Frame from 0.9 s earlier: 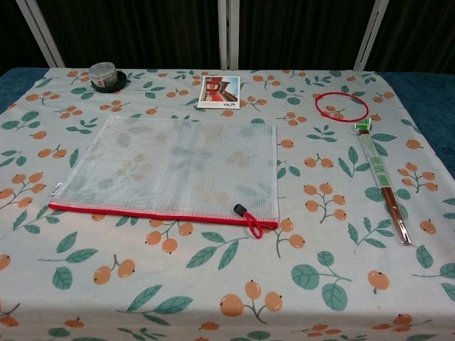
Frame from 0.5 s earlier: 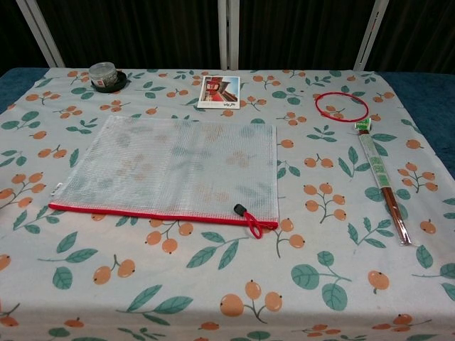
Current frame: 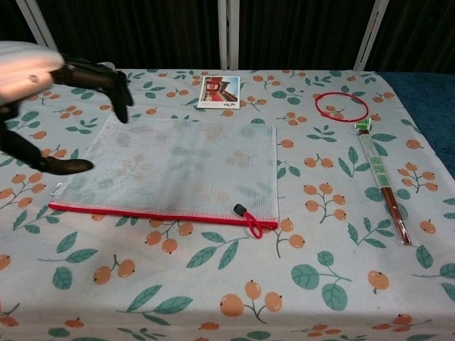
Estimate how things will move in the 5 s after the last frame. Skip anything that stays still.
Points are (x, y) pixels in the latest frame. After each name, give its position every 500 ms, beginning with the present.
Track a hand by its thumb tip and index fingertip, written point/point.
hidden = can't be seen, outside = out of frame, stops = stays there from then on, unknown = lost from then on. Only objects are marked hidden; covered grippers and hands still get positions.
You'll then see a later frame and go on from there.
mesh pouch with red zipper: (178, 170) (178, 170) (178, 170) (178, 170) (178, 170) (173, 162) (141, 148) (130, 143) (129, 142) (128, 128) (134, 99)
left robot hand: (92, 166)/(124, 121) (229, 214)/(257, 187) (238, 226)/(256, 206) (245, 227)/(253, 217) (247, 220)/(249, 214) (219, 170)/(220, 164) (163, 119)/(162, 111) (139, 97)/(137, 90) (133, 94)/(131, 87) (119, 92)/(119, 83) (115, 105)/(114, 97)
right robot hand: outside outside outside outside outside outside (325, 96)/(274, 37) (218, 118)/(180, 85) (187, 119)/(169, 107) (164, 82)/(156, 72) (148, 31)/(145, 20)

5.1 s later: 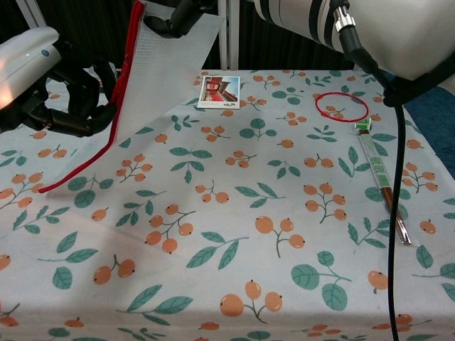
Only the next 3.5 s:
mesh pouch with red zipper: (135, 94) (158, 65) (191, 55) (199, 54) (208, 99) (208, 168) (227, 174) (227, 174)
left robot hand: (114, 108)/(112, 100) (108, 156)/(107, 148) (103, 183)/(102, 175) (79, 172)/(79, 165) (45, 147)/(39, 100) (11, 130)/(0, 75) outside outside
right robot hand: (145, 21)/(142, 10) outside outside outside (205, 46)/(208, 39) (293, 155)/(273, 138) (382, 202)/(311, 128) outside

